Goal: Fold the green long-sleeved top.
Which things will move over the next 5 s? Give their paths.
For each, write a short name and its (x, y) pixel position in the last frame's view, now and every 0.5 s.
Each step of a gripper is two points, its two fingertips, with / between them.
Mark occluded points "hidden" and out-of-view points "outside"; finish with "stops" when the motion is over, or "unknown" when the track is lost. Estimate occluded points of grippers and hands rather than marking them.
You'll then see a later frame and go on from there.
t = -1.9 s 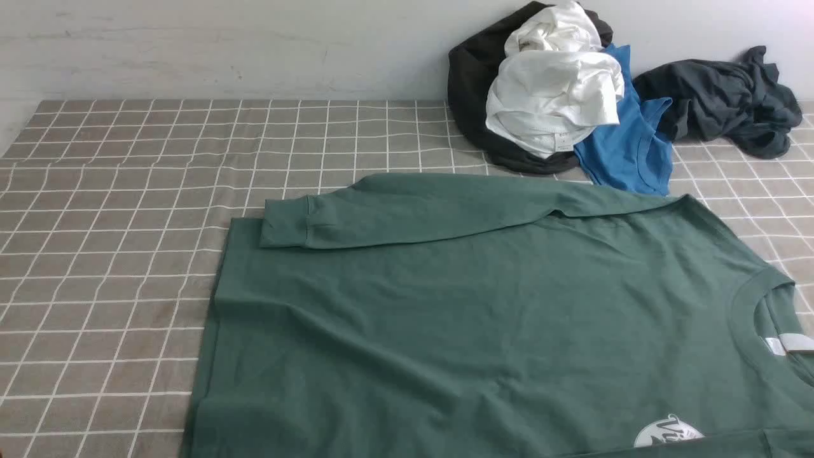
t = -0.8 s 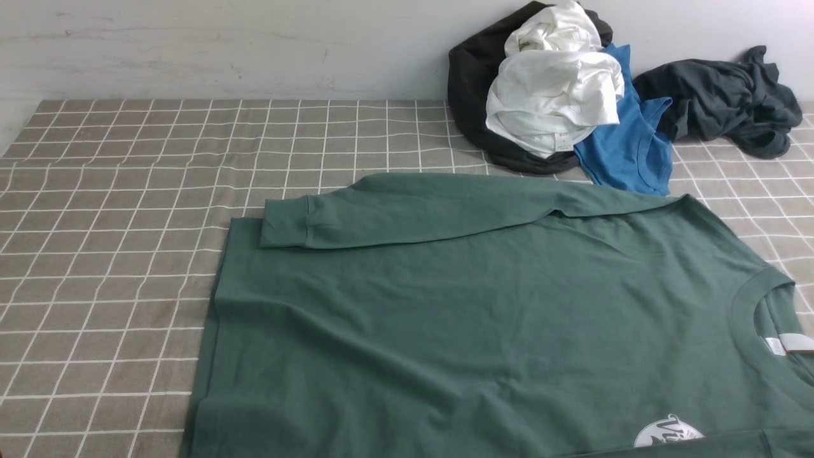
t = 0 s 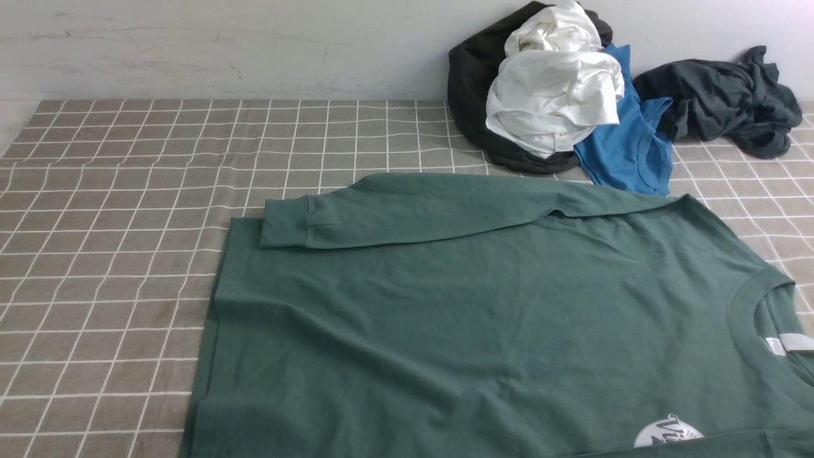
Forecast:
robot's left gripper: outside outside outside (5, 420)/(5, 420) (16, 421)/(16, 421) (4, 404)/(4, 404) (0, 424)/(0, 424) outside (1, 428)/(2, 428) outside outside
robot's right gripper: outside outside outside (775, 446)/(775, 446) outside outside outside (668, 273)/(668, 273) outside outside outside

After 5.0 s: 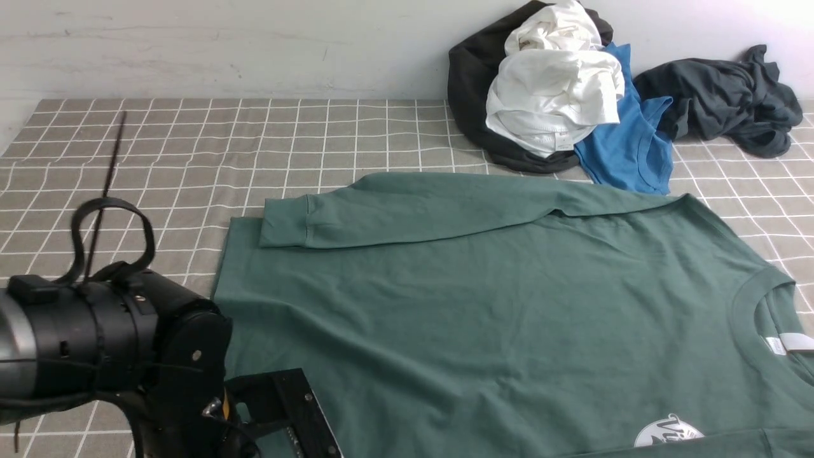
robot's left gripper: outside outside outside (266, 326)/(268, 329) (264, 292)/(266, 295) (249, 277)/(275, 294) (234, 208)/(278, 215) (265, 236)/(298, 238) (276, 229)/(277, 229) (230, 280)/(231, 280) (215, 454)/(216, 454)
robot's right gripper: outside outside outside outside outside (743, 345)/(743, 345) (666, 245)/(666, 245) (667, 273)/(668, 273) (670, 276)/(670, 276) (671, 275)/(671, 275) (655, 294)/(655, 293)

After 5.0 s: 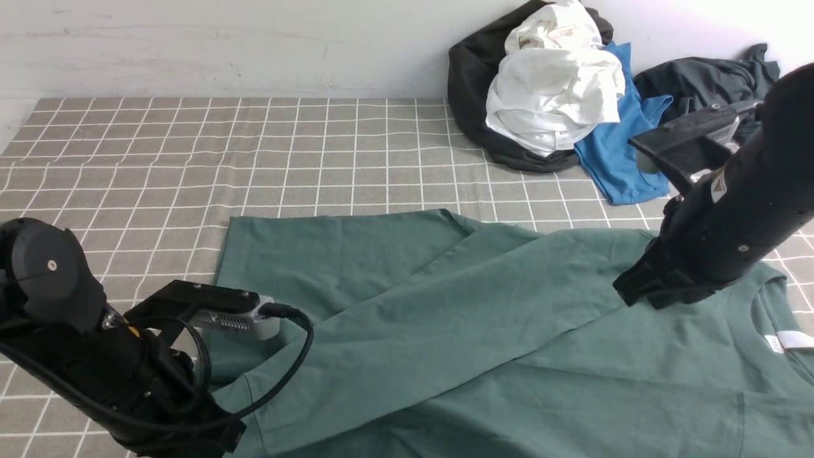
green long-sleeved top: (499, 347) (499, 347) (499, 347) (499, 347) (499, 347) (499, 347) (499, 347) (474, 353) (467, 355) stops
robot's left gripper: (215, 454)/(216, 454) outside outside outside outside outside outside outside outside outside outside
robot's right gripper: (655, 294)/(655, 293) (604, 372)/(606, 370) outside outside outside outside outside outside outside outside outside

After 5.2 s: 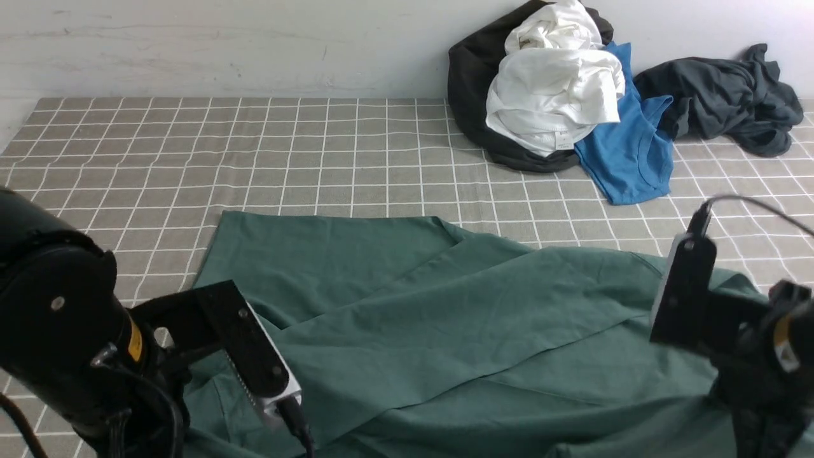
green long-sleeved top: (466, 352) (457, 330) (462, 312) (467, 294) (467, 289) (466, 290) (464, 290) (502, 282) (543, 274) (520, 265) (447, 285)
robot's left gripper: (162, 444)/(163, 448) (189, 250)/(191, 253) (212, 196)/(213, 198) (228, 205)/(232, 209) (205, 176)/(231, 187) (239, 308)/(239, 308) (209, 330)/(209, 330) (214, 325)/(214, 325) (187, 212)/(187, 212) (96, 102)/(96, 102) (35, 90)/(35, 90)
robot's right gripper: (724, 404)/(724, 403) (685, 259)/(685, 258) (627, 213)/(627, 213) (621, 223)/(625, 219) (617, 181)/(644, 167) (729, 226)/(766, 220) (735, 309)/(785, 314) (729, 312)/(753, 314) outside (589, 49)/(594, 48) (314, 201)/(320, 201)

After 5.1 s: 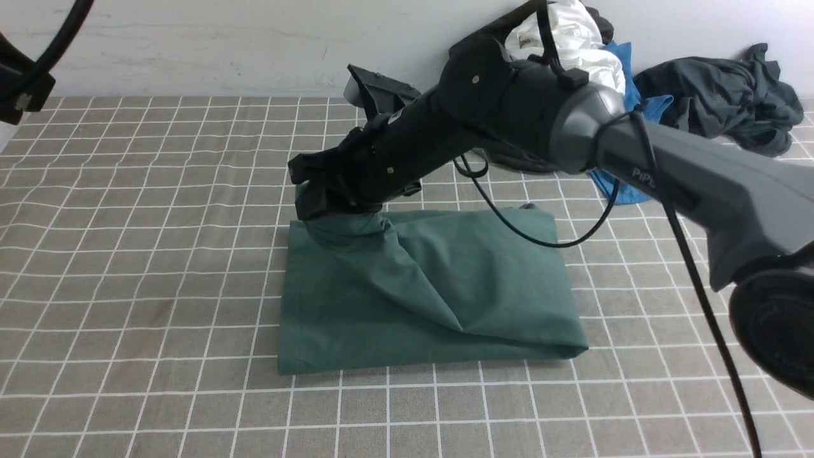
robot's left gripper: (38, 90)/(38, 90) (61, 94)/(61, 94) (98, 177)/(98, 177) (86, 161)/(86, 161) outside outside outside stops
robot's right gripper: (293, 210)/(305, 211) (347, 197)/(383, 185) (326, 293)/(326, 293) (320, 253)/(320, 253) (568, 241)/(568, 241) outside outside outside outside outside outside

